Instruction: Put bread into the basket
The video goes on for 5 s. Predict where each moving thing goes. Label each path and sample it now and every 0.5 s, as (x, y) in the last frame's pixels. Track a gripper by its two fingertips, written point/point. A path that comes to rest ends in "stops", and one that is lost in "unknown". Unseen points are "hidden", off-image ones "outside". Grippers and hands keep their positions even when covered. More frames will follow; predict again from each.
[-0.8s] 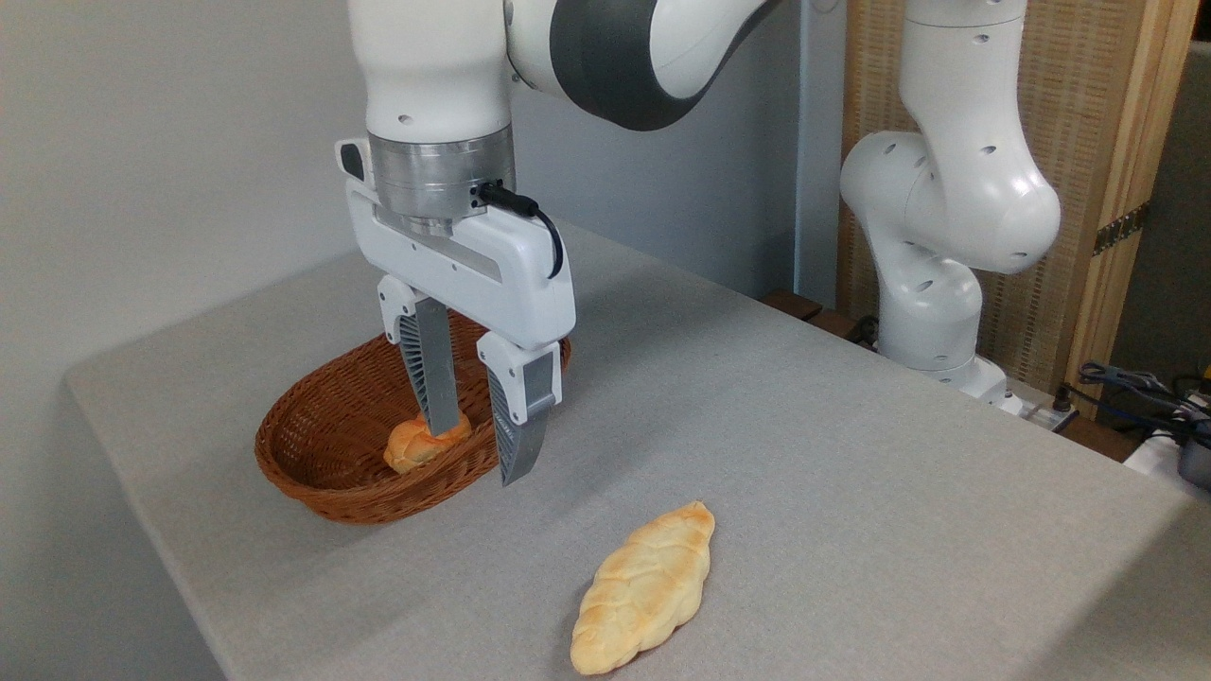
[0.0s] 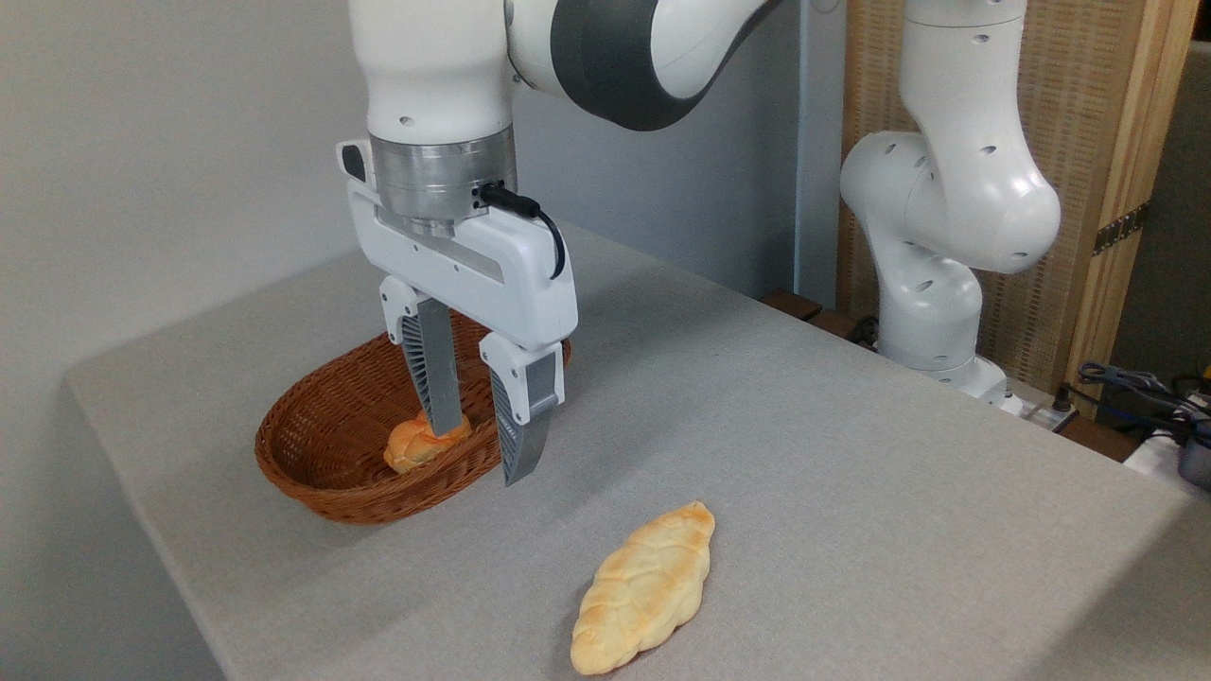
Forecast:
robot gripper: (447, 433)/(509, 486) (457, 429)/(520, 482) (505, 446)/(573, 495) (549, 486)/(623, 536) (574, 533)/(652, 587) (585, 561)/(664, 616) (583, 569)/(663, 624) (581, 569)/(661, 625) (584, 576)/(666, 631) (587, 583)/(670, 637) (586, 586)/(667, 639)

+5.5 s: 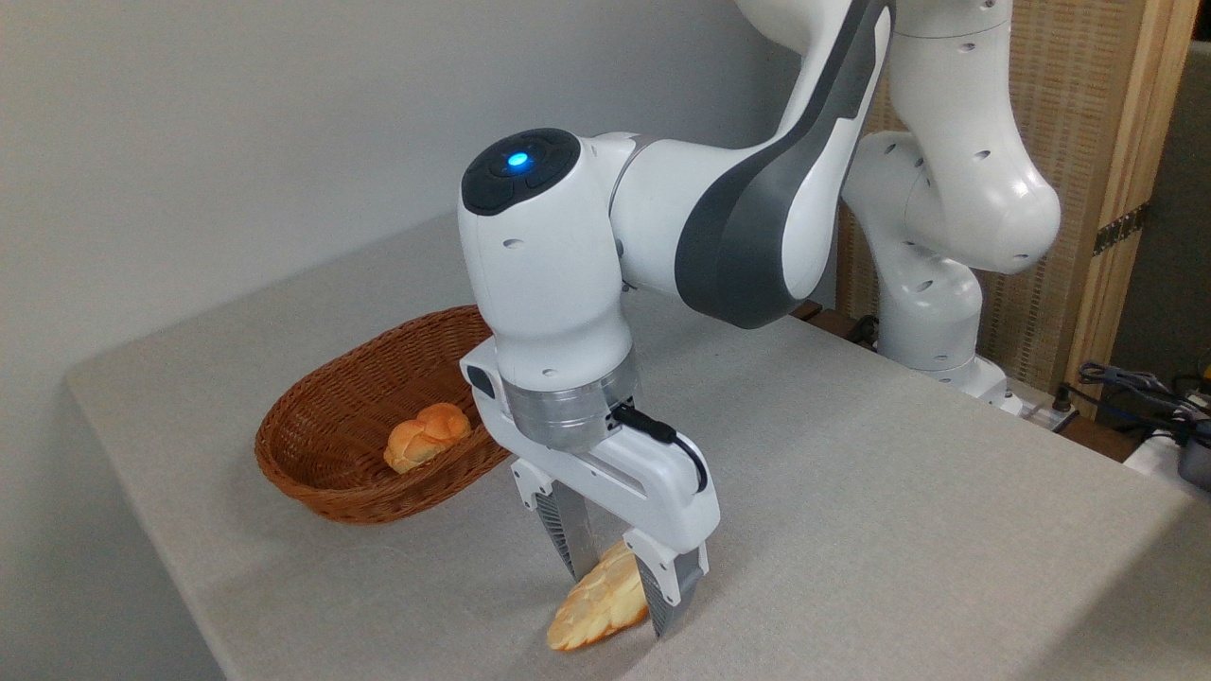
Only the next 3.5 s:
long pale bread loaf: (624, 588) (620, 587) (604, 575) (542, 522) (492, 476) (441, 430) (400, 395) (397, 402)
robot gripper: (581, 586)/(658, 639) (586, 589)/(639, 627) (576, 580)/(609, 606) (510, 529)/(543, 555) (457, 471)/(495, 503) (404, 413)/(447, 450) (369, 374)/(418, 417) (407, 411)/(465, 460)

